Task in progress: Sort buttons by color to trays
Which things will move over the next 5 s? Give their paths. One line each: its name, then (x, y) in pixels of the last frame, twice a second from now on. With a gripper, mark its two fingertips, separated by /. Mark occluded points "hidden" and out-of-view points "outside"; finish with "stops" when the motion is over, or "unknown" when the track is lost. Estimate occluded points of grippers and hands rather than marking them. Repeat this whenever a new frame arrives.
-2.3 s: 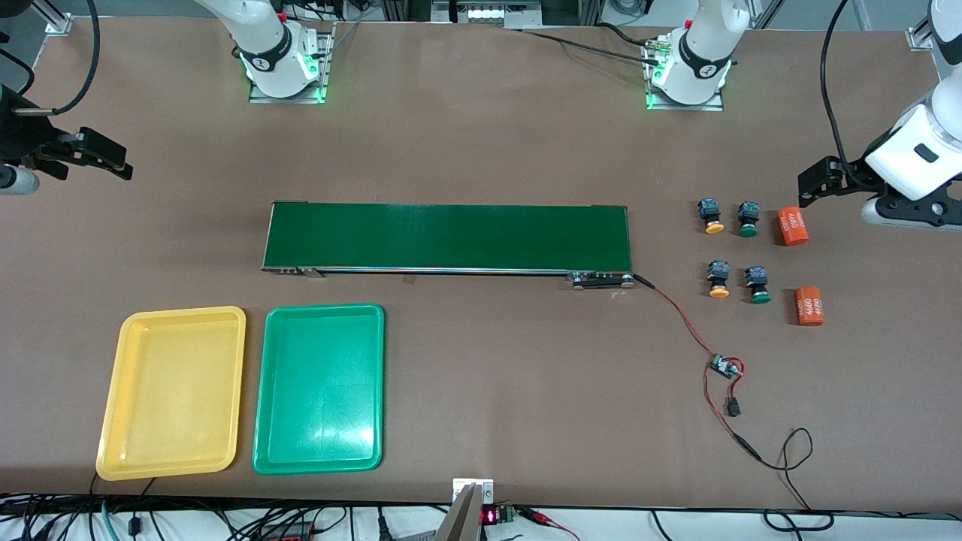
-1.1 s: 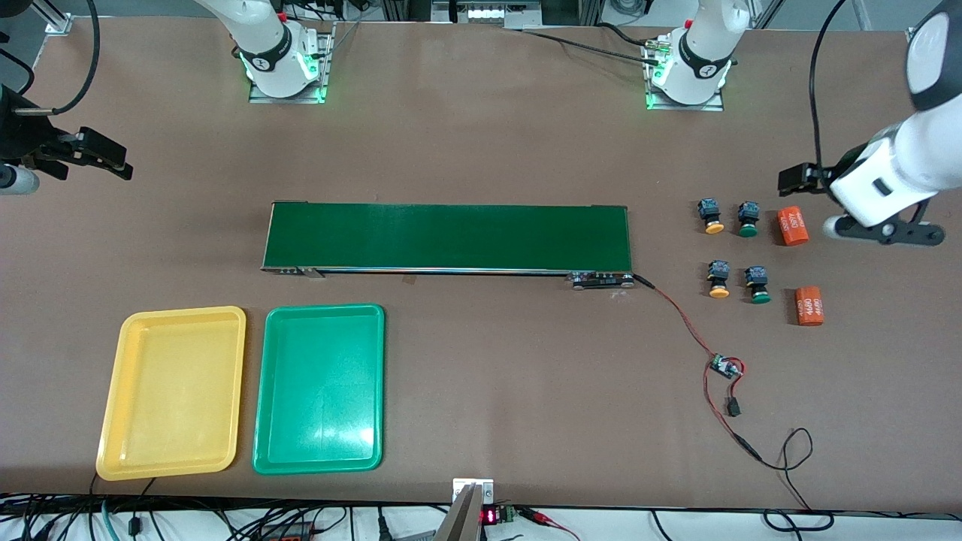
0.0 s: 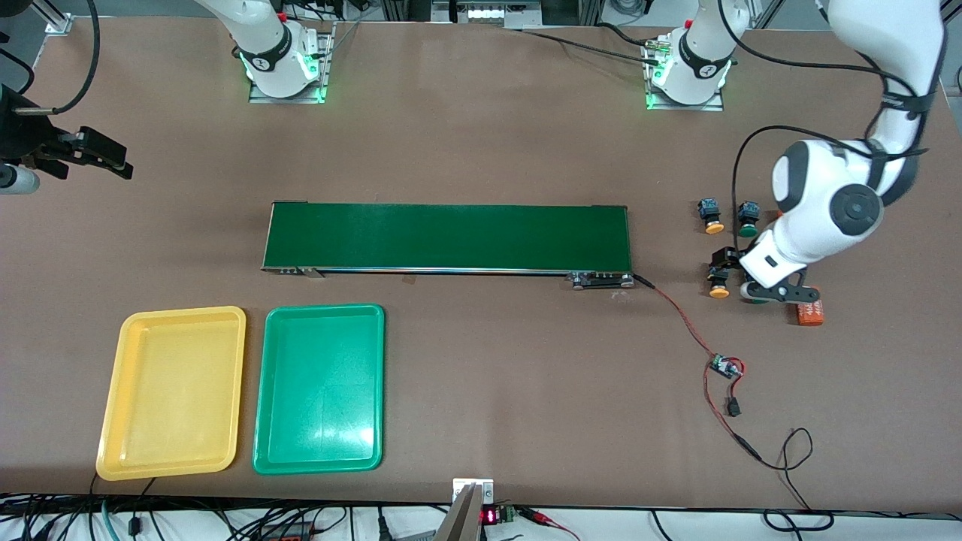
yellow push button: (719, 280) (719, 280) (718, 275) (717, 269) hidden hidden (582, 245) (576, 245) (567, 245) (560, 245) (551, 245)
robot's left gripper: (719, 268)/(760, 272) (702, 275)/(739, 278) (706, 278)/(723, 279) (704, 261)/(723, 264) (617, 241)/(636, 244) (583, 241)/(603, 244) (575, 243)/(616, 249) (668, 255)/(715, 256) (786, 288)/(833, 292) (799, 300)/(842, 308) (787, 306)/(827, 313)

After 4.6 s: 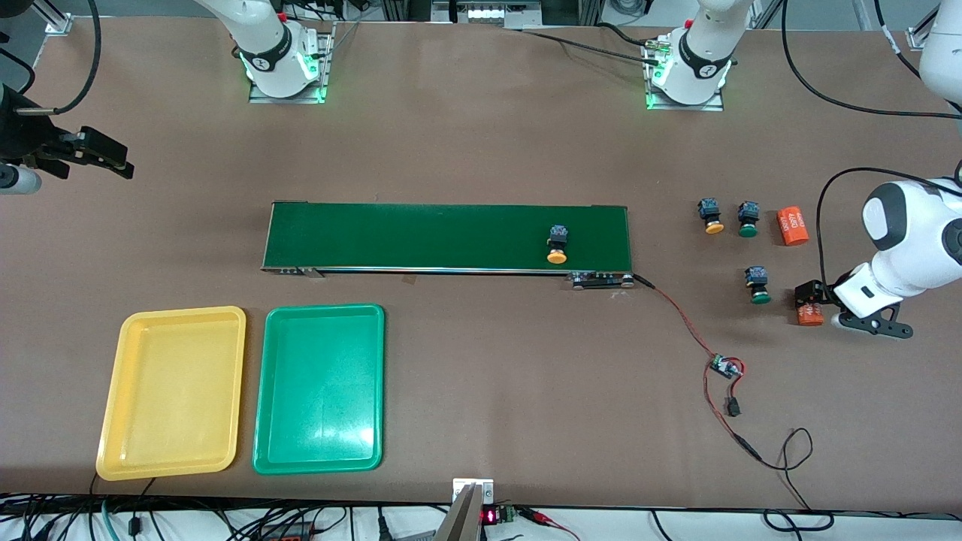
yellow push button: (558, 245) (549, 245) (540, 245) (532, 245) (523, 245) (515, 245) (506, 244) (498, 243) (490, 243) (482, 243) (473, 243)
orange cylinder: (809, 307) (808, 303) (807, 299) hidden hidden hidden hidden (573, 233) (565, 233) (556, 233) (548, 233)
robot's left gripper: (799, 304)/(841, 312) (785, 306)/(820, 313) (792, 296)/(812, 300) (756, 287)/(776, 298) (662, 263)/(673, 281) (590, 229)/(595, 249) (580, 225)/(582, 247) (590, 222)/(595, 262) (670, 239)/(698, 274) (772, 244)/(815, 270) (813, 250)/(864, 273)

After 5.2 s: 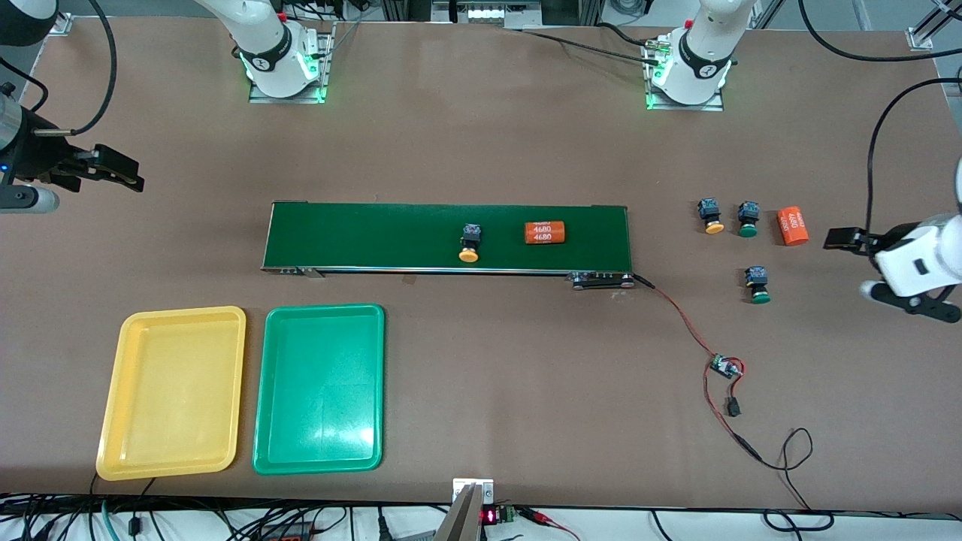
yellow push button: (469, 243) (460, 243) (452, 243) (442, 243) (434, 243) (425, 243) (416, 243) (409, 245) (402, 246) (358, 274) (267, 315)
orange cylinder: (544, 233) (536, 233) (527, 233) (517, 233) (509, 233) (500, 233) (491, 233) (482, 232) (474, 232) (464, 231) (456, 231)
orange cylinder: (792, 225) (792, 225) (792, 225) (792, 225) (797, 230) (815, 248) (716, 252) (654, 244) (599, 235) (576, 231) (568, 231)
robot's left gripper: (829, 243)/(879, 258) (822, 236)/(868, 241) (793, 215)/(834, 218) (779, 221)/(815, 222) (784, 230)/(804, 231) (808, 240)/(831, 247) (713, 240)/(728, 258) (611, 225)/(619, 246) (588, 226)/(591, 247) (587, 215)/(591, 252) (631, 212)/(649, 252)
robot's right gripper: (81, 187)/(139, 187) (90, 194)/(148, 193) (144, 215)/(199, 210) (249, 236)/(296, 233) (335, 225)/(380, 225) (381, 220)/(423, 219) (391, 221)/(431, 218) (384, 235)/(423, 235) (395, 237)/(413, 237) (356, 268)/(373, 271) (259, 311)/(278, 312)

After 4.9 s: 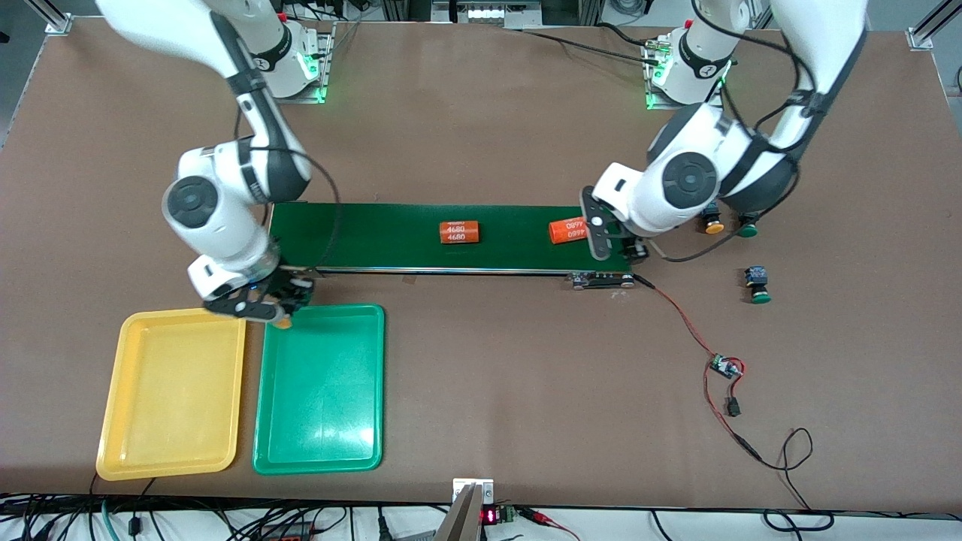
yellow push button: (286, 310) (221, 328) (205, 340) (207, 346) (215, 349) stops
yellow push button: (711, 216) hidden (711, 216) (711, 216) (711, 216) (708, 218) hidden hidden (590, 232) (565, 236) (556, 235)
orange cylinder: (458, 231) (450, 231) (441, 231) (432, 231) (424, 231) (416, 231) (408, 231) (400, 231) (390, 231) (383, 231) (374, 231)
orange cylinder: (570, 230) (563, 233) (554, 233) (545, 233) (537, 233) (529, 233) (520, 233) (511, 233) (503, 233) (494, 233) (486, 232)
robot's left gripper: (614, 209)/(625, 251) (680, 222)/(717, 250) (709, 211)/(752, 218) (693, 209)/(732, 207) (685, 211)/(722, 208) (693, 211)/(716, 209) (703, 216)/(720, 215) (660, 219)/(678, 220) (581, 223)/(598, 225) (552, 223)/(578, 225) (618, 220)/(659, 217)
robot's right gripper: (281, 301)/(299, 304) (215, 321)/(234, 319) (197, 331)/(216, 328) (201, 339)/(219, 336) (199, 343)/(226, 339) (182, 335)/(226, 328) (180, 303)/(231, 298) (204, 269)/(258, 265) (224, 256)/(275, 253) (238, 247)/(288, 248) (223, 243)/(274, 246)

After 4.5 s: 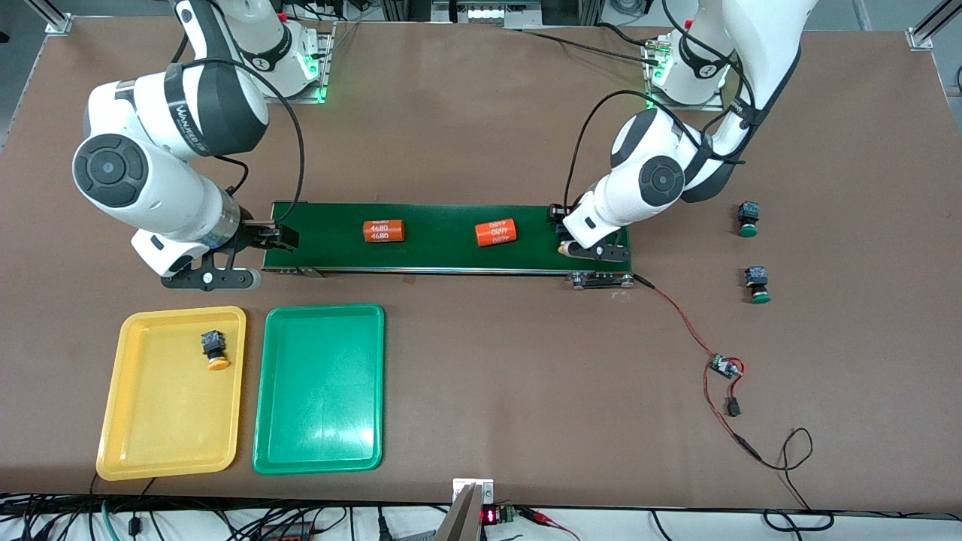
yellow push button: (565, 236) (557, 235) (548, 235) (540, 234) (532, 234) (524, 234) (516, 234) (507, 234) (498, 234) (491, 234) (483, 234)
green push button: (758, 284) (758, 284) (758, 284) (758, 284) hidden hidden hidden hidden hidden (565, 242) (556, 242)
orange cylinder: (383, 231) (375, 231) (366, 230) (358, 230) (350, 230) (342, 230) (334, 230) (326, 230) (317, 230) (309, 230) (301, 230)
orange cylinder: (495, 233) (487, 232) (479, 232) (471, 231) (462, 231) (454, 231) (445, 231) (438, 231) (428, 231) (421, 231) (412, 231)
robot's left gripper: (553, 222)/(577, 225) (611, 218)/(653, 217) (725, 252)/(771, 249) (748, 278)/(790, 277) (733, 275)/(771, 275) (743, 278)/(761, 278) (708, 260)/(727, 262) (599, 233)/(616, 237) (562, 231)/(579, 233) (557, 227)/(593, 232) (646, 226)/(689, 224)
robot's right gripper: (237, 248)/(288, 248) (224, 244)/(275, 246) (215, 241)/(266, 245) stops

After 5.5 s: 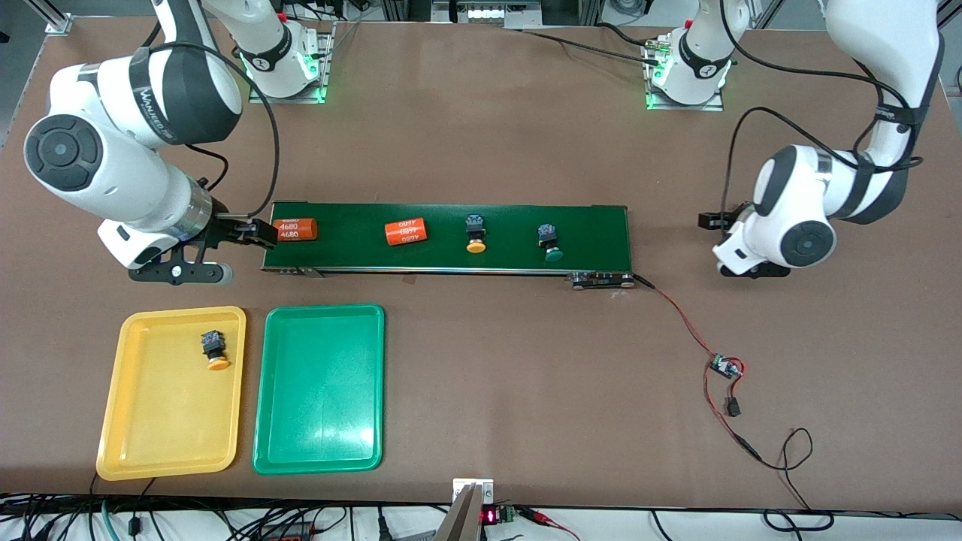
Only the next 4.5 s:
yellow push button: (475, 234) (466, 234) (458, 234) (449, 234) (441, 234) (433, 234) (425, 234) hidden (293, 305) (213, 323)
green push button: (549, 242) (540, 242) (532, 242) (523, 242) (515, 242) (506, 242) (498, 242) (490, 242) (480, 242) (471, 242)
green push button: hidden (747, 219) (747, 219) hidden hidden hidden (617, 238) (588, 243) (572, 245) (563, 245)
orange cylinder: (295, 230) (286, 230) (276, 230) (261, 235) (245, 241) (223, 253) (221, 251) (221, 251) hidden (221, 251)
orange cylinder: (406, 231) (397, 231) (387, 231) (380, 231) (372, 231) (363, 231) (355, 231) (346, 231) (337, 230) (328, 230)
robot's left gripper: (710, 216)/(753, 216) (736, 219)/(775, 221) (727, 208)/(765, 213) (733, 212)/(753, 215) (744, 215)/(760, 218) (692, 226)/(709, 232) (597, 229)/(612, 233) (571, 234)/(593, 239) (599, 217)/(636, 226) (716, 216)/(766, 222)
robot's right gripper: (218, 244)/(270, 246) (257, 244)/(310, 240) (315, 233)/(365, 229) (369, 217)/(415, 215) (407, 214)/(449, 213) (409, 224)/(449, 223) (407, 228)/(442, 228) (405, 233)/(422, 234) (320, 285)/(338, 289) (198, 314)/(217, 313)

